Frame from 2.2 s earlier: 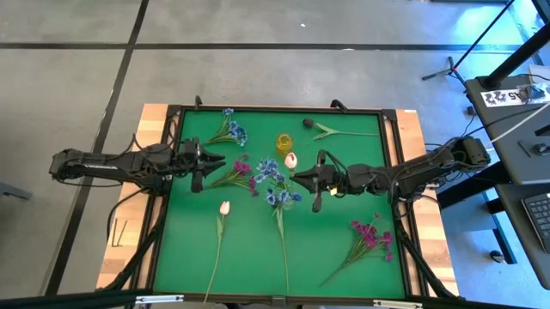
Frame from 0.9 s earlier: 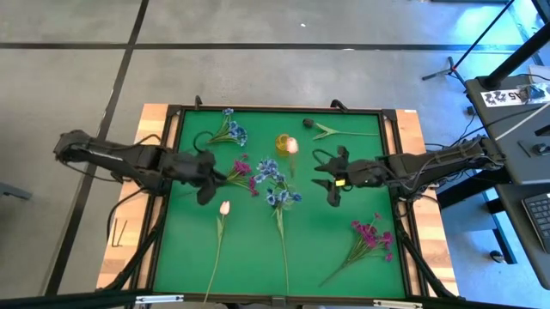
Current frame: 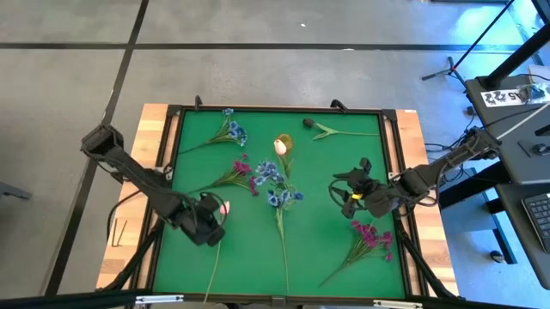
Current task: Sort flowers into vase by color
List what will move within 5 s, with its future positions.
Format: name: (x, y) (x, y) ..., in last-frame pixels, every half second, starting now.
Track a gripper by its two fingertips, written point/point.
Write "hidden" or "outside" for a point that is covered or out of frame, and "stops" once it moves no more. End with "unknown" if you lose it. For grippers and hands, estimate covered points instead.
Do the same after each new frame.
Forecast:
pink tulip: (219, 245) (219, 245) (225, 244) (231, 243) (235, 237) (238, 234) (236, 228) (235, 212) (243, 188) (259, 165) (277, 149)
robot's left gripper: (215, 223)/(218, 226) (215, 235)/(219, 238) (221, 237)/(224, 241) (228, 236)/(232, 239) (232, 226)/(236, 229) (235, 219)/(238, 222) (233, 227)/(233, 227) (234, 204)/(234, 204) (239, 189)/(239, 189) (253, 169)/(253, 169) (276, 158)/(276, 158)
robot's right gripper: (329, 186)/(333, 176) (328, 186)/(333, 176) (327, 187)/(332, 177) (327, 187)/(332, 177) (327, 187)/(332, 177) (327, 187)/(332, 177) (327, 187)/(332, 177) (321, 190)/(324, 179) (318, 201)/(318, 187) (309, 187)/(308, 173) (305, 173)/(303, 159)

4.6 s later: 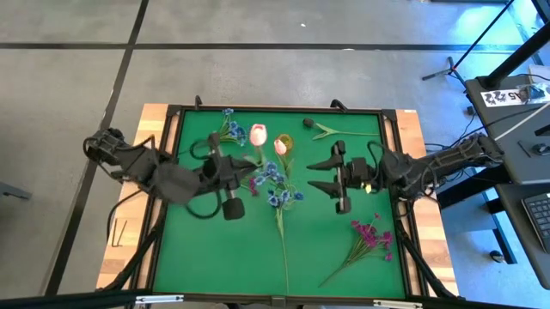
pink tulip: (262, 160) (280, 146) (278, 139) (278, 146) (282, 146) (302, 135) (321, 138) (321, 152) (298, 167) (290, 170) (306, 179)
robot's left gripper: (260, 165)/(260, 165) (277, 153)/(277, 153) (276, 144)/(276, 144) (275, 147)/(275, 147) (274, 146)/(274, 146) (257, 137)/(259, 145) (230, 146)/(232, 155) (227, 152)/(229, 160) (230, 161)/(232, 167) (229, 160)/(232, 166) (225, 153)/(229, 159)
robot's right gripper: (308, 182)/(307, 168) (299, 174)/(297, 160) (279, 167)/(279, 153) (280, 166)/(280, 154) (280, 163)/(280, 161) (299, 145)/(299, 145) (317, 151)/(317, 151) (312, 166)/(312, 166) (296, 176)/(296, 176) (292, 184)/(292, 182) (299, 188)/(300, 177)

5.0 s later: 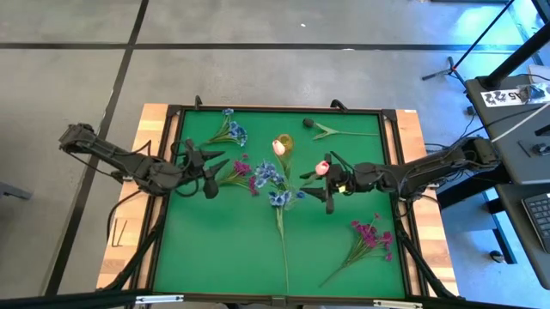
blue flower bunch: (223, 134) (223, 134) (223, 134) (223, 134) (223, 128) (223, 114) (223, 96) (231, 97) (253, 126) (260, 142) (260, 144)
robot's left gripper: (225, 153)/(229, 159) (216, 131)/(222, 138) (210, 126)/(217, 131) (211, 136)/(216, 142) (214, 139)/(218, 144) (216, 127)/(217, 127) (220, 99)/(220, 99) (221, 111)/(221, 111) (253, 144)/(253, 145) (259, 158)/(259, 158) (258, 161)/(258, 162)
robot's right gripper: (299, 188)/(300, 177) (318, 192)/(317, 180) (321, 202)/(320, 190) (321, 202)/(320, 190) (321, 201)/(320, 189) (320, 200)/(320, 188) (322, 200)/(320, 188) (323, 185)/(318, 169) (291, 178)/(289, 160) (265, 181)/(264, 164) (264, 175)/(264, 173)

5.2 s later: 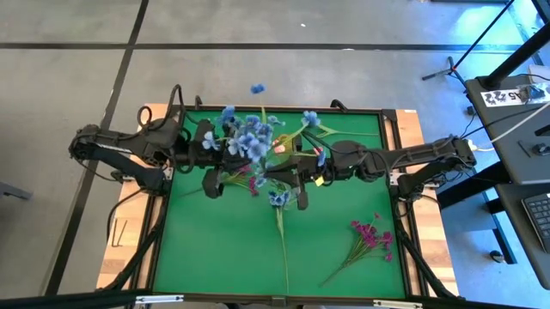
blue flower bunch: (260, 142) (283, 148) (317, 153) (339, 158) (310, 160) (290, 163) (286, 170) (291, 181) stops
robot's left gripper: (260, 153)/(259, 156) (240, 146)/(237, 158) (226, 150)/(226, 162) (225, 149)/(226, 160) (227, 152)/(229, 162) (227, 153)/(229, 163) (228, 154)/(230, 164) (228, 154)/(230, 164) (228, 156)/(230, 165) (222, 163)/(225, 171) (218, 174)/(221, 181)
robot's right gripper: (264, 174)/(264, 173) (281, 168)/(281, 168) (307, 181)/(307, 181) (315, 183)/(315, 183) (295, 179)/(295, 179) (289, 185)/(289, 185) (289, 191)/(289, 189) (296, 197)/(296, 188) (308, 201)/(309, 188) (322, 217)/(320, 202) (332, 234)/(326, 217)

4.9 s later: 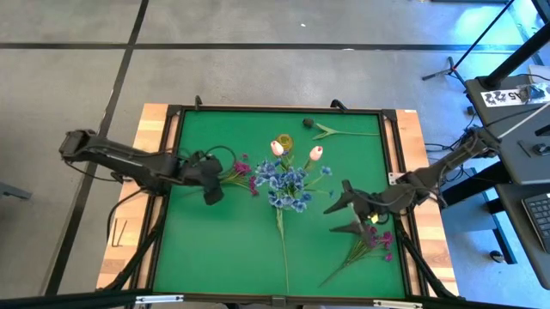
purple flower bunch: (230, 178) (230, 178) (230, 178) (235, 158) (243, 120) (256, 107) (269, 100) (276, 103) (281, 106) (277, 100) (272, 92)
yellow glass vase: (284, 145) (284, 145) (284, 145) (284, 145) (284, 145) (284, 145) (284, 145) (284, 145) (277, 136) stops
robot's left gripper: (219, 173)/(222, 180) (214, 181)/(217, 188) (212, 181)/(216, 188) (219, 170)/(220, 171) (238, 133)/(239, 133) (256, 119)/(256, 120) (274, 118)/(274, 119) (282, 120)/(282, 121) (286, 121)/(286, 121) (280, 115)/(280, 115) (275, 107)/(275, 108)

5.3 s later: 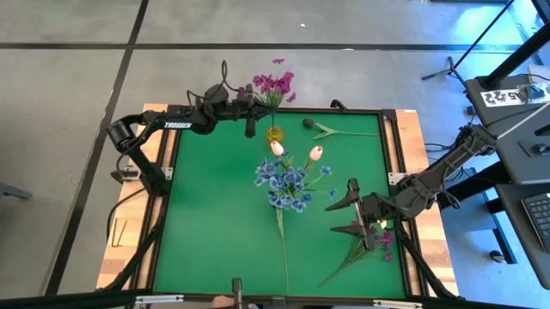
purple flower bunch: (273, 94) (276, 102) (283, 106) stops
robot's left gripper: (276, 109)/(276, 109) (278, 111)/(278, 112) (270, 115)/(272, 124) (247, 129)/(249, 139) (247, 159)/(249, 170) (244, 189)/(246, 200) (244, 208)/(246, 219) stops
robot's right gripper: (329, 229)/(325, 211) (329, 229)/(325, 211) (329, 229)/(325, 211) (329, 229)/(325, 211) (338, 226)/(339, 213) (334, 242)/(339, 232) (314, 253)/(320, 244) (310, 267)/(313, 254) (283, 261)/(290, 248) (279, 246)/(288, 236) (284, 244)/(289, 238)

